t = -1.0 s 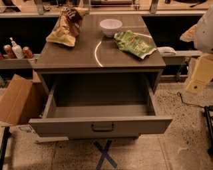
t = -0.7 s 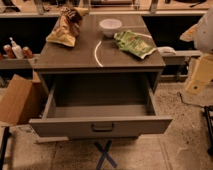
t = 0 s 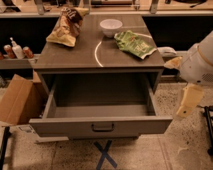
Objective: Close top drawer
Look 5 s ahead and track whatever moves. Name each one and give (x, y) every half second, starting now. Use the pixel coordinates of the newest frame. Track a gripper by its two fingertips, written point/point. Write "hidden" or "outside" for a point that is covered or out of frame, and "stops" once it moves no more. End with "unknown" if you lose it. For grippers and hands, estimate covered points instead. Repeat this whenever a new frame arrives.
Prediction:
gray drawer with black handle: (101, 106) (101, 106) (101, 106) (101, 106) (101, 106) (101, 106) (101, 106) (101, 99) (101, 95) (101, 94) (101, 91)
robot gripper with yellow fingers: (165, 65)/(177, 119) (159, 76)/(174, 128) (156, 91)/(168, 130) (154, 107)/(162, 129) (152, 123)/(155, 128) (149, 126)/(151, 131) (146, 130)/(148, 135) (144, 126)/(146, 130) (142, 121)/(144, 125) (143, 116)/(145, 119) (145, 110)/(147, 113)

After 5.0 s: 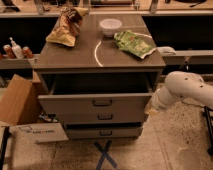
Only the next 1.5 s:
gray drawer with black handle: (101, 91) (101, 88) (100, 86) (100, 86)
robot gripper with yellow fingers: (145, 110)/(147, 113) (146, 102)/(147, 106) (146, 99)/(147, 103) (146, 98)/(147, 101)

